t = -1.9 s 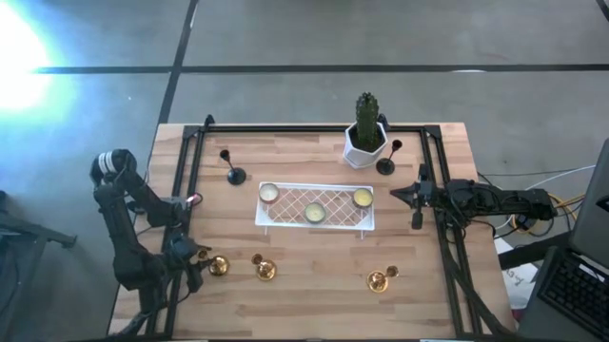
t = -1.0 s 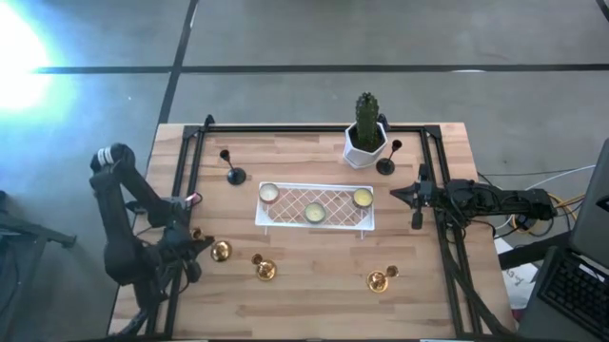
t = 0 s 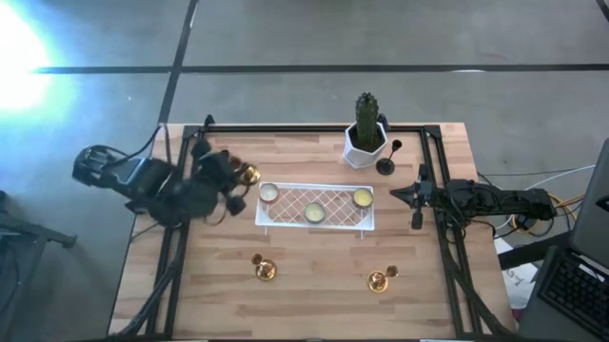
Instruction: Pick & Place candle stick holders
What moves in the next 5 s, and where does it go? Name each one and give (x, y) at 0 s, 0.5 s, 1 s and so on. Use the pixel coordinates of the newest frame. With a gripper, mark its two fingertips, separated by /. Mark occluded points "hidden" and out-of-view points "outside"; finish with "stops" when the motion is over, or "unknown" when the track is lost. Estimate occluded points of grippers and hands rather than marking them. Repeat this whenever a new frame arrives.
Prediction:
gold candlestick holder: (242, 169) (260, 155) (277, 141) (299, 145) (322, 161) (325, 174) (332, 178) (315, 165) (300, 170) (290, 178) (288, 183)
robot's left gripper: (243, 159)/(244, 160) (263, 132)/(263, 133) (276, 119)/(277, 120) (305, 132)/(305, 133) (327, 153)/(327, 154) (329, 169)/(328, 170) (339, 173)/(338, 174) (322, 163)/(321, 164) (304, 160)/(304, 161) (293, 166)/(293, 167) (292, 174)/(292, 175)

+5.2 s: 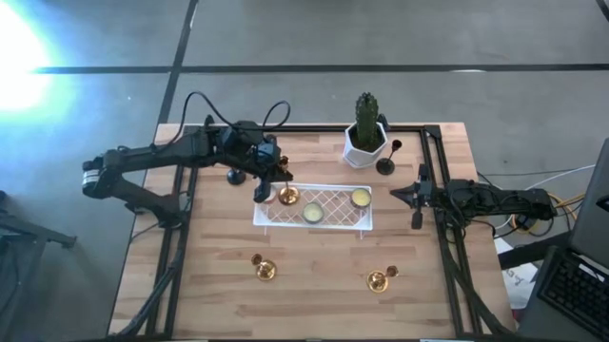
robot's left gripper: (292, 174)/(292, 175) (300, 176)/(300, 177) (298, 175)/(298, 177) (298, 171)/(297, 180) (284, 167)/(283, 183) (249, 161)/(247, 177) (227, 165)/(224, 181) (218, 164)/(215, 181) stops
robot's right gripper: (390, 192)/(390, 192) (390, 192)/(390, 192) (390, 192)/(390, 192) (390, 192)/(390, 192) (390, 192)/(390, 192) (390, 192)/(390, 192) (395, 179)/(395, 179) (391, 194)/(391, 194) (384, 214)/(384, 214) (396, 245)/(396, 245) (407, 272)/(407, 272)

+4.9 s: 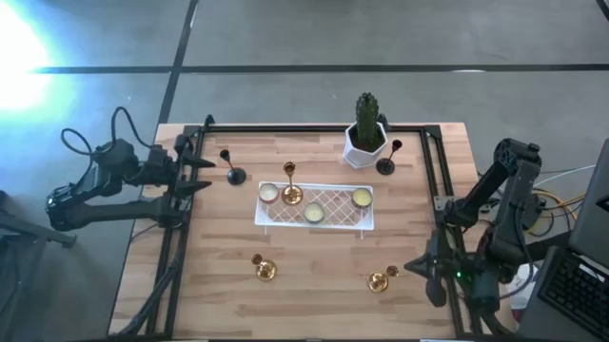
gold candlestick holder: (382, 279) (382, 279) (382, 279) (382, 279) (381, 269) (366, 238) (352, 208) (343, 189) stops
robot's right gripper: (405, 267)/(405, 267) (404, 282)/(404, 282) (389, 279)/(394, 270) (379, 277)/(381, 272) (378, 261)/(378, 261) (366, 210)/(366, 210) (347, 188)/(347, 188) (336, 186)/(336, 186) (338, 182)/(338, 182) stops

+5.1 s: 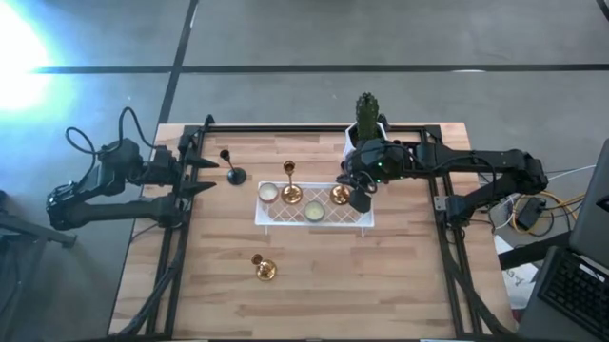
robot's left gripper: (225, 166)/(223, 182) (225, 166)/(223, 182) (225, 165)/(222, 182) (231, 156)/(233, 171) (231, 151)/(237, 157) (220, 162)/(227, 166) (227, 177)/(235, 181) (229, 178)/(237, 182) (231, 167)/(242, 172) (230, 159)/(241, 164) (237, 159)/(238, 159)
robot's right gripper: (337, 180)/(337, 179) (336, 184)/(338, 174) (344, 185)/(347, 171) (384, 186)/(387, 174) (401, 179)/(404, 170) (400, 183)/(403, 177) (402, 179)/(404, 174) stops

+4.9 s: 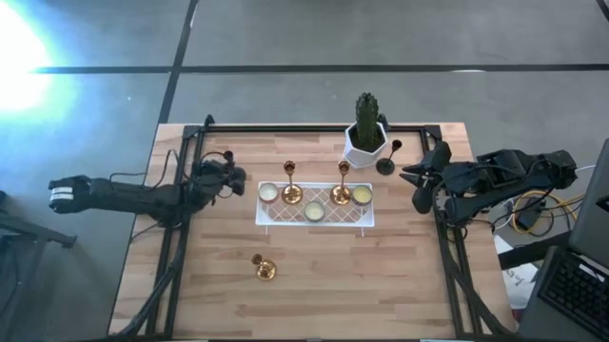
black candlestick holder: (234, 170) (241, 170) (235, 168) (242, 190) (272, 208) (279, 207) (278, 204) stops
robot's left gripper: (236, 159)/(237, 159) (243, 160)/(243, 160) (232, 154)/(232, 154) (247, 181)/(246, 182) (274, 200)/(274, 201) (283, 199)/(283, 200) (280, 194)/(280, 195) stops

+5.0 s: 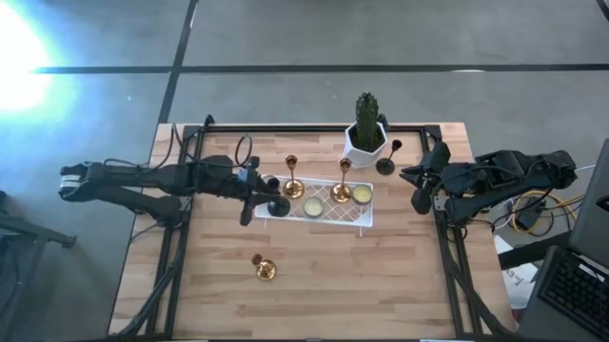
robot's left gripper: (280, 191)/(280, 195) (267, 182)/(267, 194) (232, 167)/(235, 181) (208, 154)/(215, 165) (206, 150)/(212, 162) stops
robot's right gripper: (400, 174)/(402, 172) (400, 175)/(401, 172) (400, 175)/(401, 173) (403, 187)/(405, 185) (396, 179)/(398, 178) (391, 176)/(400, 172) (390, 167)/(400, 162) (387, 162)/(396, 158) (384, 156)/(390, 153) (385, 155)/(385, 155) (388, 152)/(388, 152)

